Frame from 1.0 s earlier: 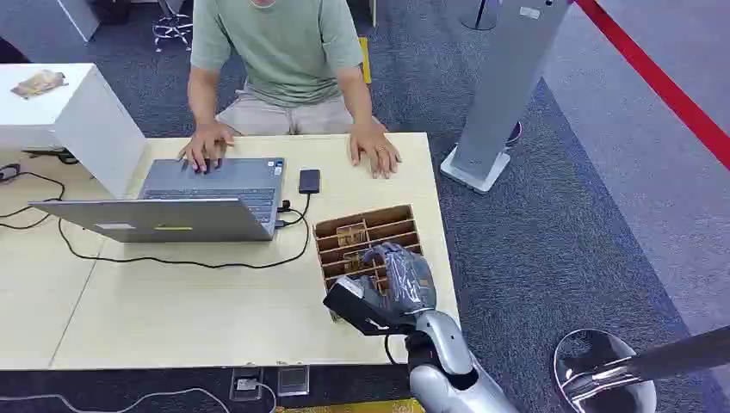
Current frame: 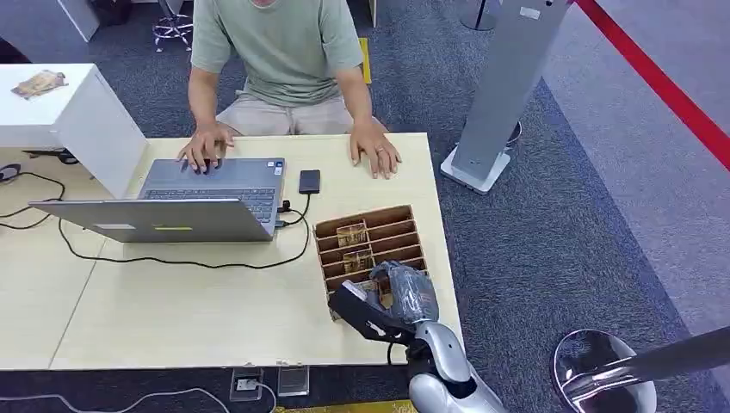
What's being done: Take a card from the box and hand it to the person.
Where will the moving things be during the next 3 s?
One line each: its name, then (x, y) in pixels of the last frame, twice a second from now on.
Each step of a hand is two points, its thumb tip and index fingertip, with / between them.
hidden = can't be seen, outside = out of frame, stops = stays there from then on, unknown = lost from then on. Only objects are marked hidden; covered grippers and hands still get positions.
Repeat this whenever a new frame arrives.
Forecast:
tan illustrated card: (374, 289) hidden hidden (378, 282) (370, 245) (354, 212) (338, 178)
robot hand: (368, 289)/(372, 276) (368, 291)/(372, 279) (370, 293)/(373, 281) (380, 288)/(378, 273) (386, 259)/(389, 246) (365, 219)/(383, 198) (345, 179)/(378, 150)
human hand on the right: (355, 163)/(375, 176) (355, 163)/(375, 176) (355, 163)/(375, 176) (352, 158)/(372, 170) (342, 140)/(358, 151) (334, 147)/(351, 157) (327, 154)/(344, 163)

